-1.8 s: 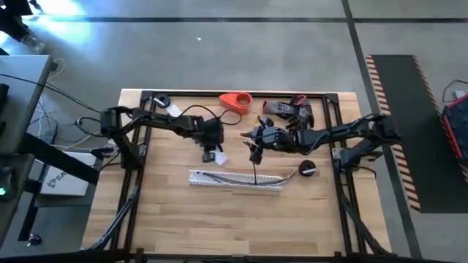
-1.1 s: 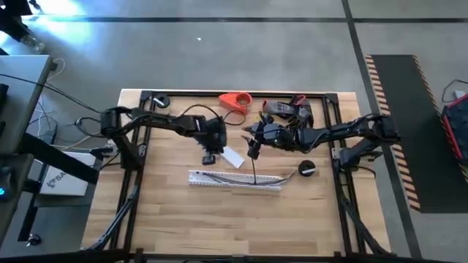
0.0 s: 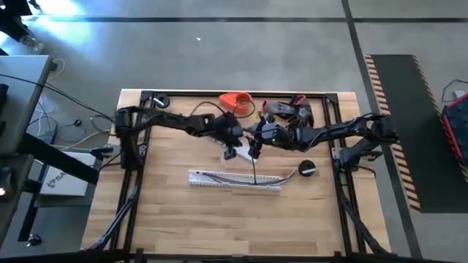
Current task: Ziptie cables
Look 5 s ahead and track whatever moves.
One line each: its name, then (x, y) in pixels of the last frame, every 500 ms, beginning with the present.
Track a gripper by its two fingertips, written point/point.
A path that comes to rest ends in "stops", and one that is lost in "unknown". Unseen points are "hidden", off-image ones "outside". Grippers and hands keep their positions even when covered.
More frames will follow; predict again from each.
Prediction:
white duct cover: (219, 137) (222, 138) (222, 138) (237, 141) (237, 138) (238, 136) (238, 137) (238, 136) (238, 135) (238, 136) (245, 134)
left gripper: (238, 143)/(238, 140) (205, 130)/(204, 128) (198, 118)/(197, 116) (204, 128)/(203, 126) (200, 127)/(200, 125) stops
right gripper: (244, 135)/(243, 129) (233, 145)/(233, 137) (215, 147)/(211, 134) (224, 144)/(225, 131) (227, 143)/(228, 131) (229, 141)/(230, 130) (233, 142)/(232, 131) (236, 144)/(235, 131) (235, 143)/(236, 129) (237, 141)/(239, 130) (242, 140)/(244, 128)

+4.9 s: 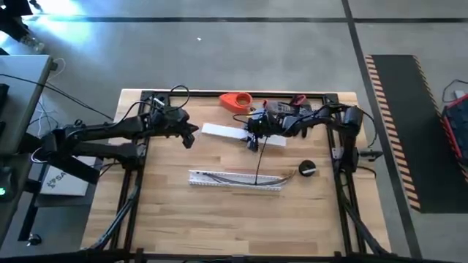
white duct cover: (244, 134) (251, 126) (258, 132) (250, 161) (236, 174) stops
left gripper: (199, 129)/(199, 127) (200, 128)/(200, 126) (200, 124)/(200, 122) (194, 123)/(194, 121) (190, 138)/(190, 136) (193, 146)/(193, 144) (195, 163)/(196, 158) (194, 176)/(197, 164) stops
right gripper: (241, 140)/(244, 129) (249, 132)/(252, 118) (256, 138)/(258, 122) (251, 168)/(252, 153) (240, 181)/(241, 167) (237, 185)/(239, 172) stops

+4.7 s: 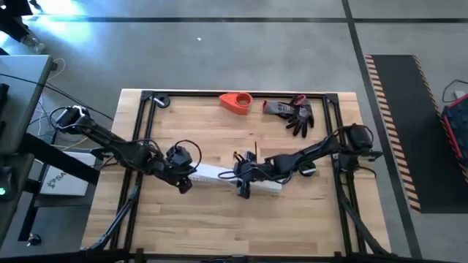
white duct cover: (236, 176) (237, 177) (237, 177) (236, 177) (237, 178) (238, 177) (238, 177) (239, 172) (240, 168) (241, 166) (238, 170)
right gripper: (236, 183)/(239, 170) (236, 184)/(239, 171) (236, 184)/(239, 170) (236, 184)/(239, 171) (236, 184)/(239, 171) (237, 183)/(240, 170) (238, 183)/(241, 170) (238, 179)/(241, 166) (239, 175)/(242, 161) (240, 173)/(242, 159) (237, 177)/(240, 164)

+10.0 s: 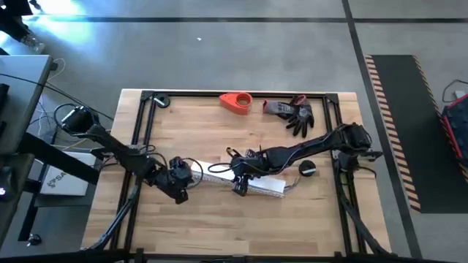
white duct cover: (238, 176) (240, 176) (252, 173) (259, 176) (253, 179) (249, 180) (244, 181) (242, 183) stops
left gripper: (194, 182)/(192, 170) (194, 190)/(195, 171) (192, 180)/(192, 167) (200, 178)/(199, 161) (201, 183)/(203, 167) (203, 184)/(202, 169) (204, 186)/(201, 170) (204, 186)/(201, 171) (202, 189)/(199, 171) stops
right gripper: (238, 183)/(241, 169) (239, 183)/(242, 169) (252, 180)/(254, 166) (258, 183)/(261, 169) (254, 186)/(256, 172) (250, 187)/(251, 174) (245, 188)/(246, 175) (244, 189)/(245, 176) stops

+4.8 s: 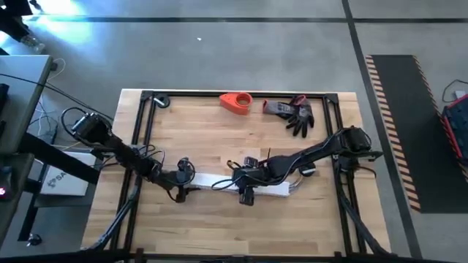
white duct cover: (241, 184) (241, 185) (242, 185) (242, 187) (242, 186) (243, 186) (242, 183) (242, 182) (242, 179) (242, 175) (242, 172)
left gripper: (202, 189)/(197, 172) (201, 191)/(198, 173) (200, 192)/(199, 174) (199, 190)/(200, 175) (198, 188)/(200, 173) (200, 187)/(201, 171) (202, 189)/(204, 173) (205, 191)/(205, 175) (206, 192)/(207, 175) (207, 190)/(208, 174) (209, 183)/(208, 168)
right gripper: (241, 191)/(244, 178) (242, 191)/(244, 178) (243, 191)/(245, 179) (244, 192)/(245, 180) (244, 192)/(245, 179) (244, 191)/(245, 178) (244, 189)/(245, 176) (244, 186)/(244, 174) (244, 184)/(244, 172) (244, 180)/(244, 169) (243, 177)/(244, 167)

